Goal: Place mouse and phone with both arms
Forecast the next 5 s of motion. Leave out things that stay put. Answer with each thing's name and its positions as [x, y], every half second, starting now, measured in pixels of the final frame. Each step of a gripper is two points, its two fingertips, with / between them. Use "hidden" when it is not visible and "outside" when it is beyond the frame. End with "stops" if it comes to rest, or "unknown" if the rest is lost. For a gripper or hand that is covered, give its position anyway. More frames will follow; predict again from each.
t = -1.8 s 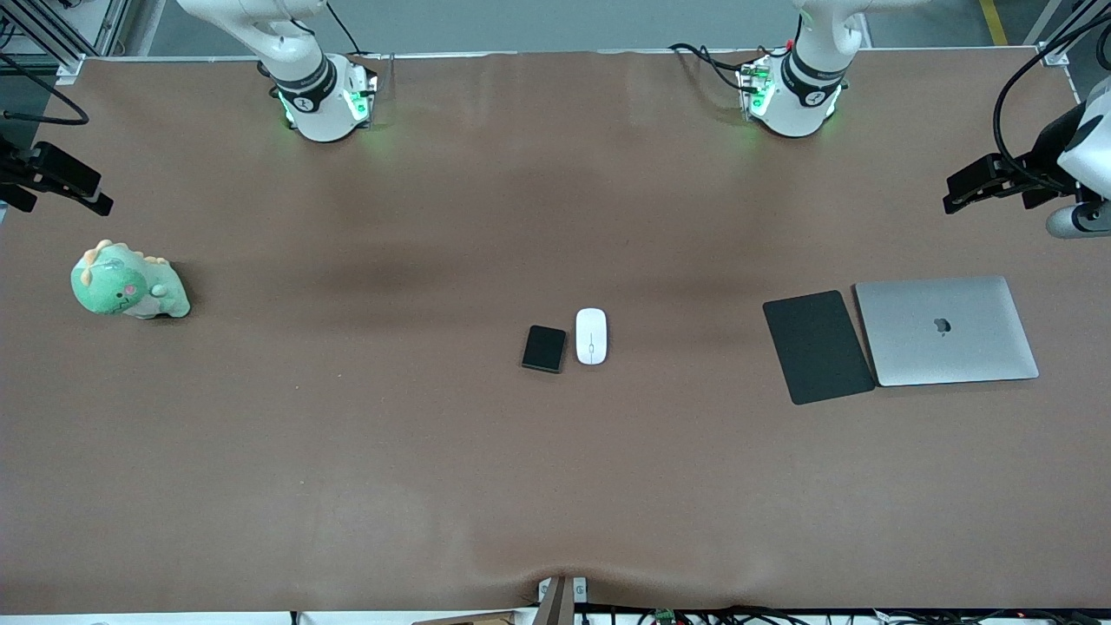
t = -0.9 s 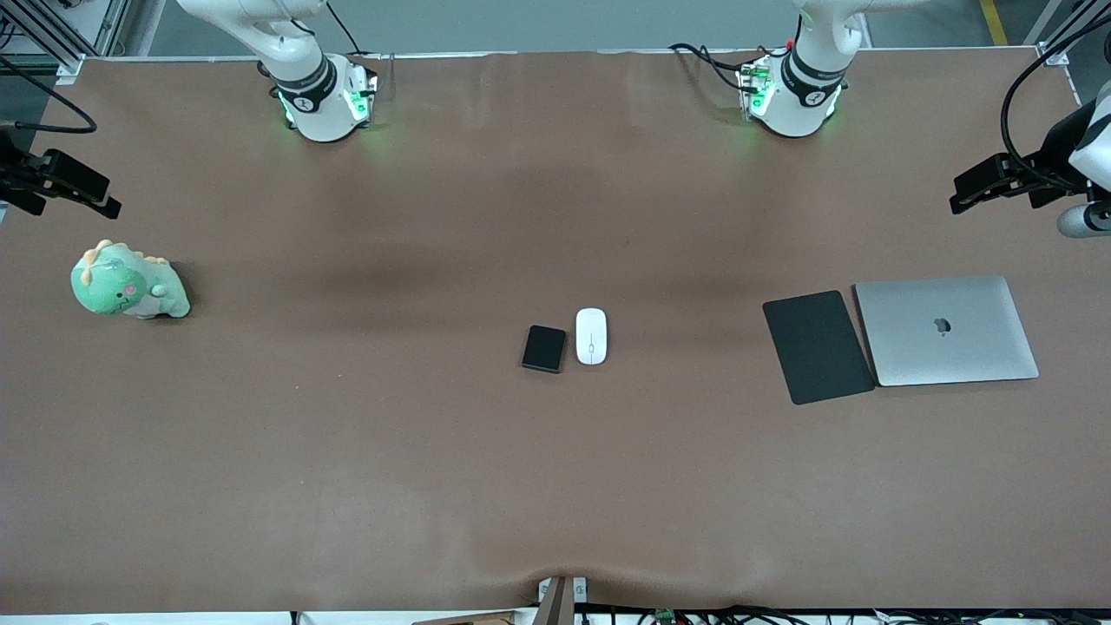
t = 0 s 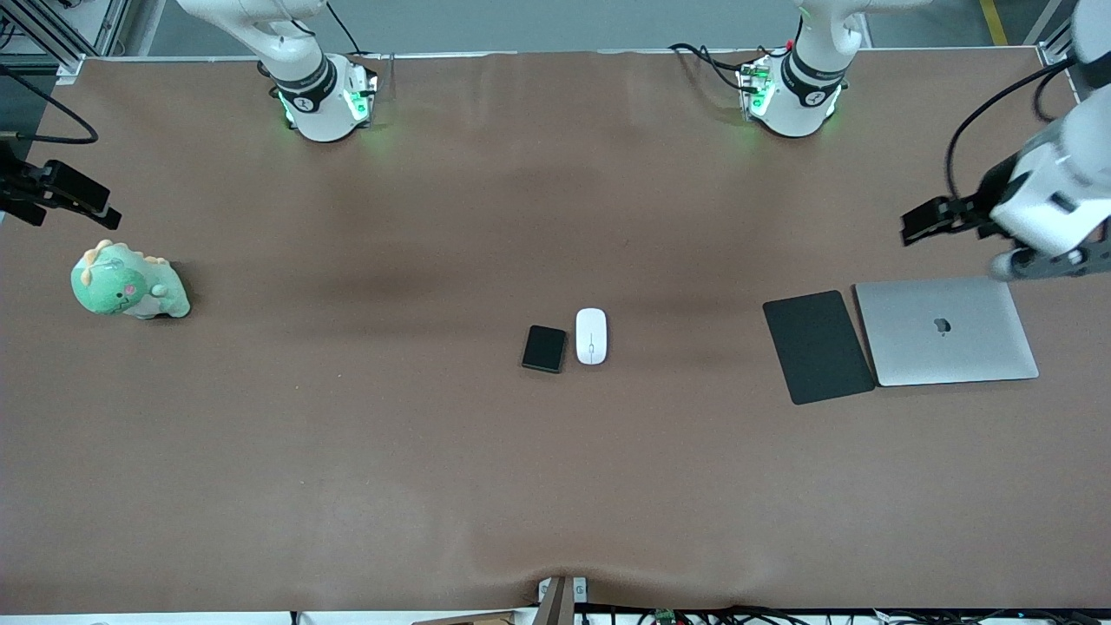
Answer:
white computer mouse: [592, 335] [592, 335] [592, 335] [592, 335] [592, 335] [592, 335] [592, 335] hidden hidden hidden [793, 360]
robot's left gripper: [906, 240]/[975, 233] [772, 274]/[833, 272] [658, 292]/[711, 288] [585, 300]/[632, 297] [564, 302]/[609, 299] [568, 316]/[611, 313] [571, 330]/[614, 327] [575, 336]/[612, 334] [591, 351]/[620, 349] [673, 368]/[705, 361] [783, 373]/[816, 364]
robot's right gripper: [46, 220]/[116, 224] [46, 234]/[115, 239] [53, 244]/[121, 248] [161, 270]/[225, 263] [255, 298]/[315, 286] [308, 311]/[364, 296] [349, 331]/[402, 315] [389, 342]/[442, 331] [377, 354]/[430, 345] [429, 360]/[480, 359] [494, 354]/[541, 360]

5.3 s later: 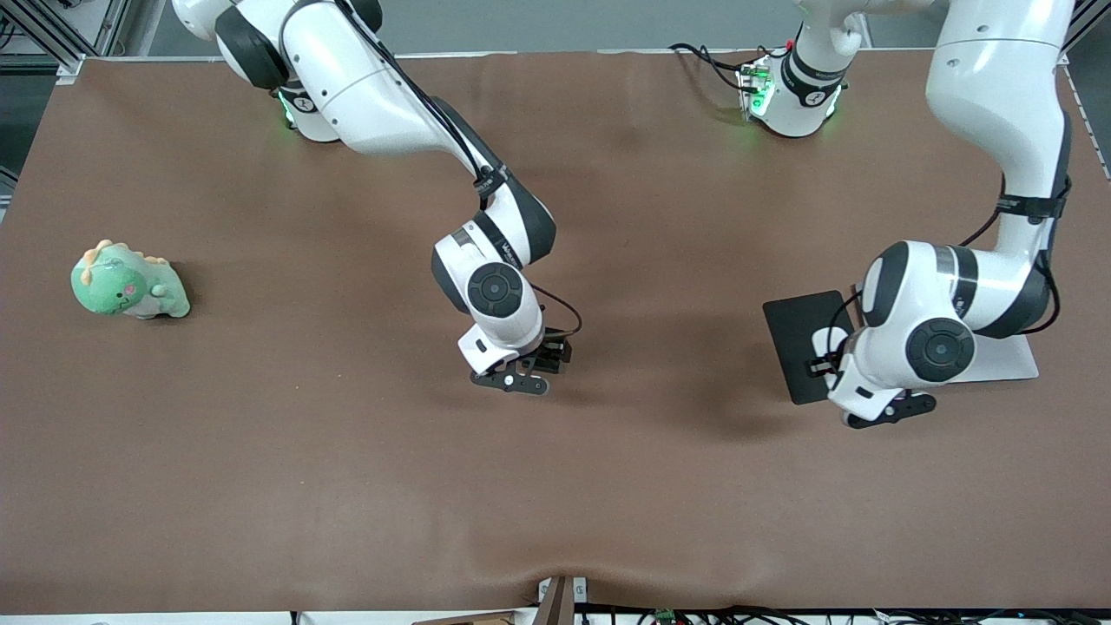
small black phone: [545, 349] [545, 349] [545, 349] [544, 352] [527, 361] [433, 367] [309, 368] [284, 360] [271, 360] stops
robot's left gripper: [818, 365]/[850, 356] [836, 365]/[865, 357] [823, 361]/[851, 354] [817, 360]/[845, 354] [816, 359]/[850, 353] [842, 378]/[889, 368] [932, 373]/[991, 361] [977, 310]/[1047, 297] [991, 255]/[1065, 243] [977, 213]/[1051, 204] [974, 211]/[1048, 202]
robot's right gripper: [508, 353]/[553, 359] [514, 359]/[559, 365] [517, 358]/[560, 367] [523, 359]/[560, 368] [511, 372]/[549, 379] [401, 381]/[443, 390] [282, 381]/[321, 386] [264, 373]/[301, 376] [247, 375]/[282, 378] [248, 371]/[289, 374] [219, 369]/[266, 370]

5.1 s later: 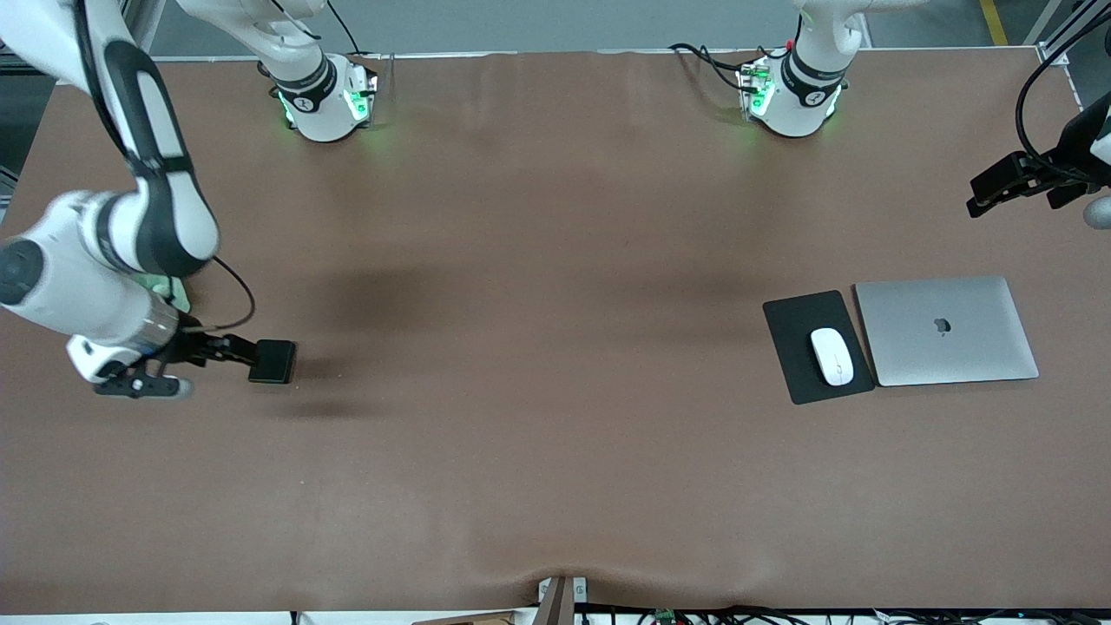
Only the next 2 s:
robot's right gripper: [205, 361]/[253, 362] [122, 284]/[184, 281] [66, 240]/[136, 236] [68, 225]/[137, 222] [68, 213]/[136, 214]

